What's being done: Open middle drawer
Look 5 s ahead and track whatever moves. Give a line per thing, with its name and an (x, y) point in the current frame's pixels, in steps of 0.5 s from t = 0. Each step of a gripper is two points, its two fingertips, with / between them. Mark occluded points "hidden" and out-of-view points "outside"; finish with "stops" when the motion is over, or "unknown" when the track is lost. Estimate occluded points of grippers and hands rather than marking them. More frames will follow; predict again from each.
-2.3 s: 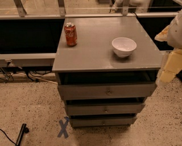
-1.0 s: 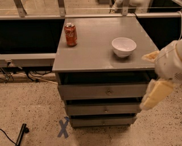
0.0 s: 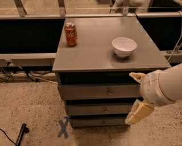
robot gripper: (130, 74)/(127, 123) (144, 77)/(138, 122) (158, 80)/(149, 122) (166, 84)/(159, 122) (163, 88)/(168, 123) (161, 90)/(174, 125) (158, 94)/(171, 128) (152, 101)/(161, 135) (142, 104)/(147, 138) (132, 104)/(136, 136) (120, 105)/(127, 134)

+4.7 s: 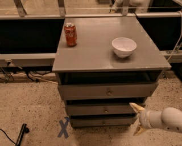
gray drawer with round knob: (105, 106) (105, 106) (105, 106) (105, 106) (105, 106) (105, 106) (105, 108) (105, 111) (106, 115) stops
robot gripper: (130, 103)/(134, 135) (120, 104)/(127, 134) (120, 104)/(126, 132) (121, 100)/(127, 126) (123, 98)/(128, 123) (124, 100)/(126, 118) (125, 103)/(126, 118) (124, 110)/(127, 125) (123, 118)/(127, 133) (122, 118)/(129, 139) (121, 112)/(129, 135)

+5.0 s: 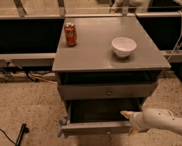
gray drawer with round knob: (106, 117) (106, 117) (106, 117) (106, 117) (106, 117) (107, 117) (107, 119) (107, 122) stops
robot gripper: (121, 112)/(129, 135) (120, 110)/(125, 125) (121, 110)/(121, 113) (121, 110)/(122, 113) (123, 113)/(124, 116) (123, 117)/(124, 120) (123, 122)/(124, 125) (124, 126)/(125, 129) (124, 127)/(125, 131) stops

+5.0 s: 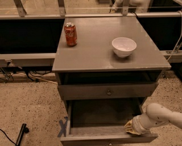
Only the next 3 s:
robot gripper: (125, 127)/(126, 131) (124, 127)/(125, 131) (124, 127)/(125, 130) (124, 126)/(126, 131) (123, 125)/(126, 130) (122, 124)/(124, 129) (121, 124)/(123, 127)

